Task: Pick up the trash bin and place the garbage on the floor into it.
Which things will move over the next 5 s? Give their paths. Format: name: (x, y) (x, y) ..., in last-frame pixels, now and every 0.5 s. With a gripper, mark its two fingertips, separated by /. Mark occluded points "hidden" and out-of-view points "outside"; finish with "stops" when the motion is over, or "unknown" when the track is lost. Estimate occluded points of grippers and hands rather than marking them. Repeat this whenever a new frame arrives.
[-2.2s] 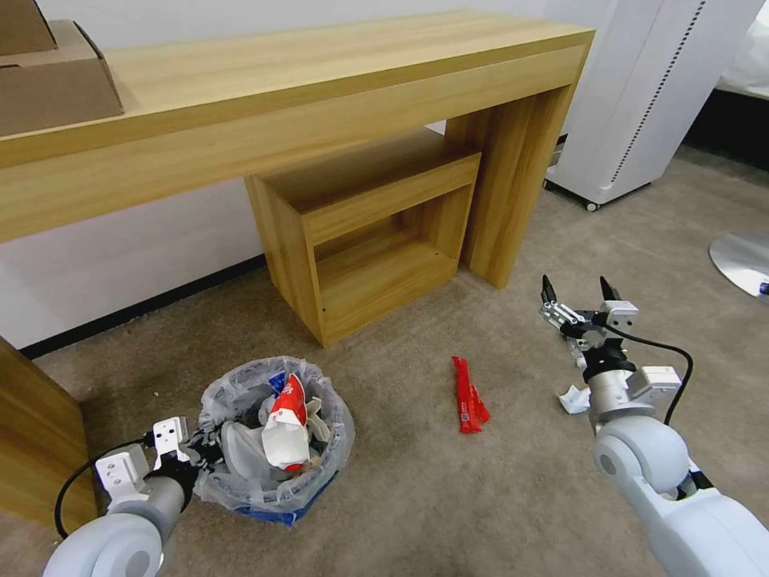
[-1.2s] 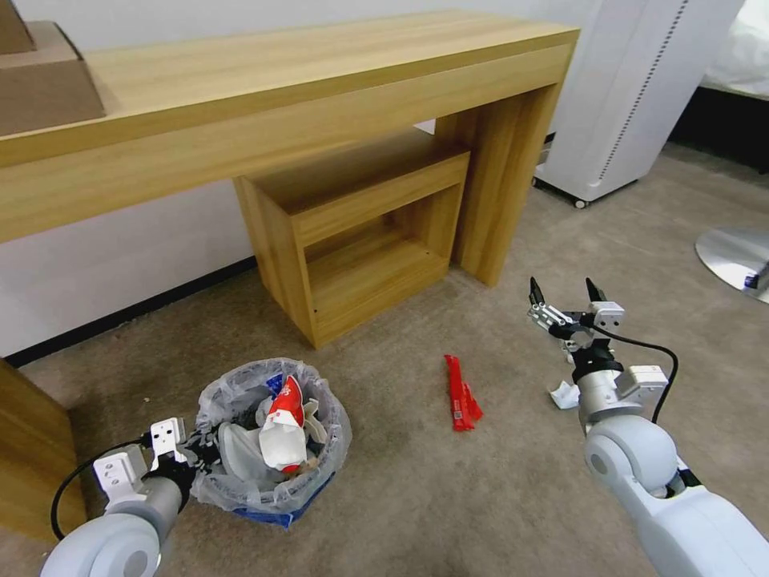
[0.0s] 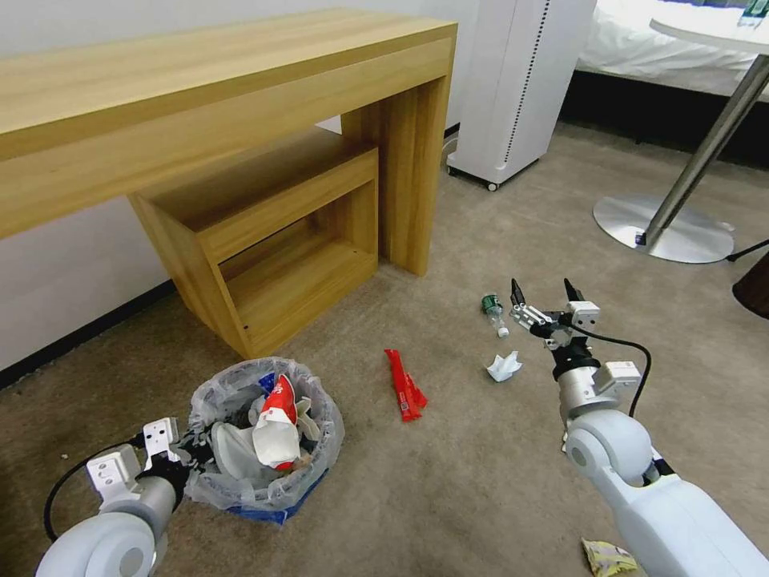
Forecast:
long red wrapper: (405, 387) (402, 387) (400, 387) (397, 388) (394, 388) (395, 395) (395, 400) (395, 404) (395, 404) (391, 404) (371, 406)
yellow snack packet: (608, 559) (605, 556) (601, 552) (599, 551) (597, 551) (602, 562) (606, 571) (608, 575) (608, 575) (603, 571) (584, 557)

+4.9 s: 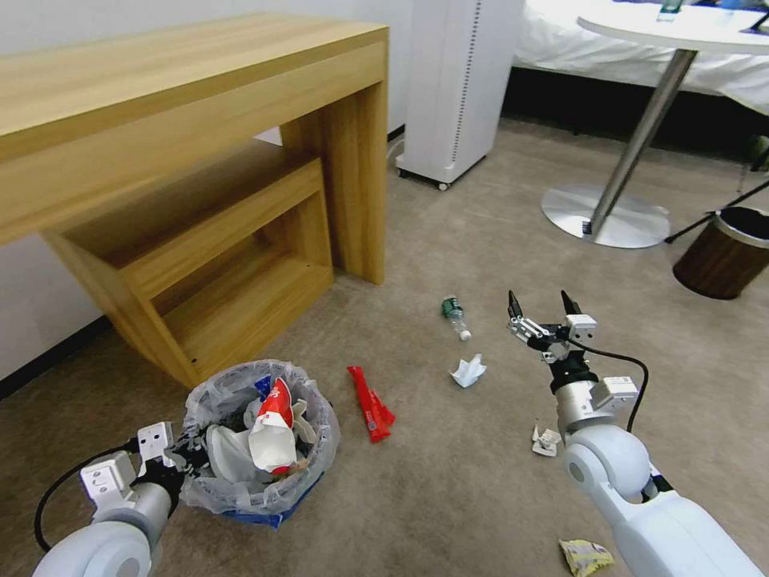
robot's right gripper: (565, 293)/(513, 293) (559, 292)/(508, 291) (551, 292)/(500, 292) (532, 310)/(486, 303) (496, 329)/(454, 319) (497, 329)/(455, 320) (487, 331)/(445, 324) (441, 354)/(402, 346) (417, 397)/(380, 395) (411, 405)/(376, 407) (394, 405)/(364, 411)

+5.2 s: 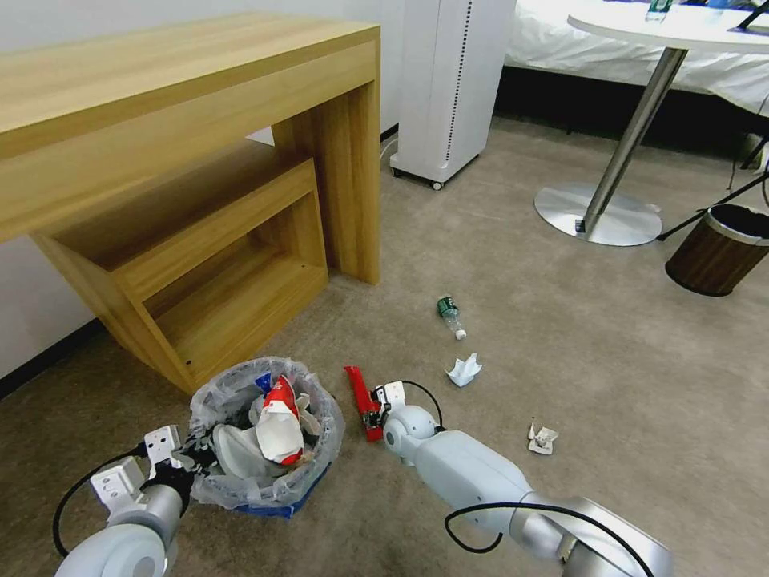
long red wrapper: (368, 405) (376, 385) (384, 365) (358, 290) (296, 311) (277, 357) (272, 369) (271, 380) (274, 389) (292, 385) (289, 387)
robot's right gripper: (390, 407)/(366, 412) (383, 410)/(378, 412) (384, 379)/(384, 379) (353, 296)/(353, 296) (303, 338)/(303, 338) (285, 377)/(285, 378) (270, 391)/(270, 391) (270, 403)/(269, 403) (276, 410)/(276, 410) (301, 400)/(300, 400) (299, 392)/(299, 392)

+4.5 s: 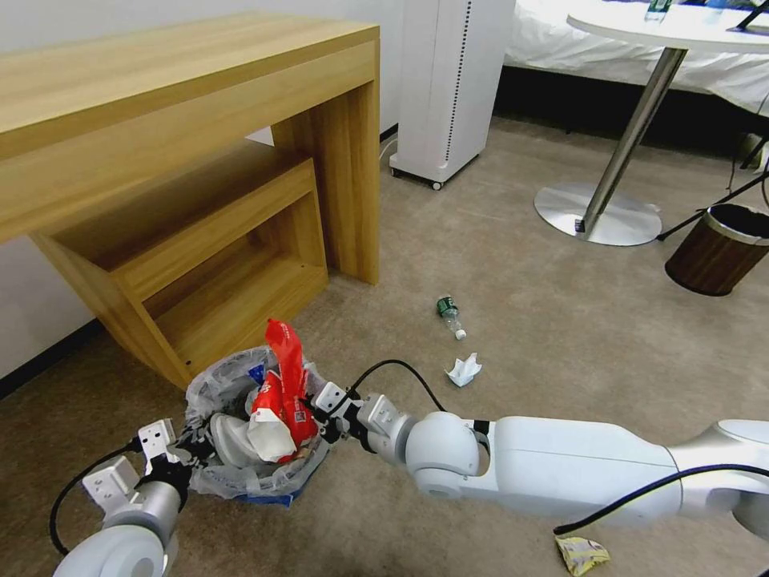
long red wrapper: (292, 385) (289, 387) (286, 389) (282, 392) (273, 392) (266, 393) (273, 392) (281, 393) stops
robot's right gripper: (301, 400)/(300, 400) (299, 392)/(299, 392) (295, 402)/(295, 402) (291, 406)/(291, 406) (294, 399)/(280, 415) (301, 388)/(266, 431) (306, 383)/(274, 423) (305, 375)/(274, 412) (295, 356)/(261, 393) (362, 282)/(312, 308) (435, 230)/(382, 238)

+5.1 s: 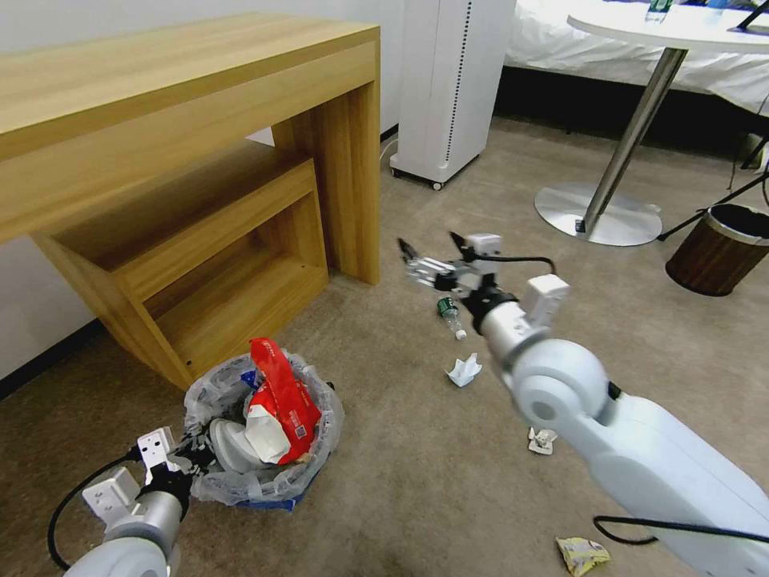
robot's right gripper: (451, 233)/(399, 238) (510, 337)/(461, 336) (542, 419)/(488, 420) (588, 514)/(534, 530) (619, 510)/(584, 553) (611, 522)/(587, 571) (615, 528)/(594, 575) (601, 530)/(581, 575) (591, 537)/outside (585, 545)/(571, 574) (573, 553)/(566, 569)

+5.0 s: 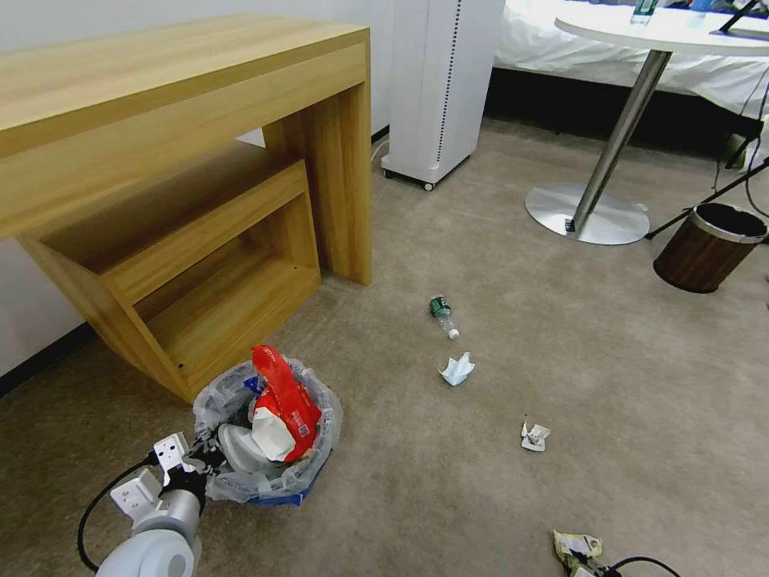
blue trash bin with plastic liner: (268, 432) (267, 430) (268, 429) (272, 427) (276, 426) (277, 426) (277, 428) (279, 432) (281, 433) stops
yellow snack packet: (577, 549) (552, 520) (490, 472) (380, 401) (306, 369) (274, 384) (265, 392) (273, 389) stops
robot's left gripper: (217, 430)/(218, 430) (216, 429)/(217, 429) (215, 428)/(215, 428) (223, 424)/(223, 424) (230, 422)/(230, 422) (228, 423)/(228, 423) (225, 425)/(225, 425) (226, 428)/(227, 428) (228, 429)/(228, 429) (232, 429)/(232, 429) (234, 435)/(234, 434)
robot's right gripper: (573, 553)/(566, 569) (558, 540)/(558, 540) (484, 469)/(484, 469) (365, 391)/(365, 391) (283, 373)/(283, 373) (256, 396)/(255, 396) (259, 407)/(259, 407) (268, 398)/(261, 404) (272, 387)/(238, 414) (275, 373)/(226, 412) (280, 368)/(233, 409)

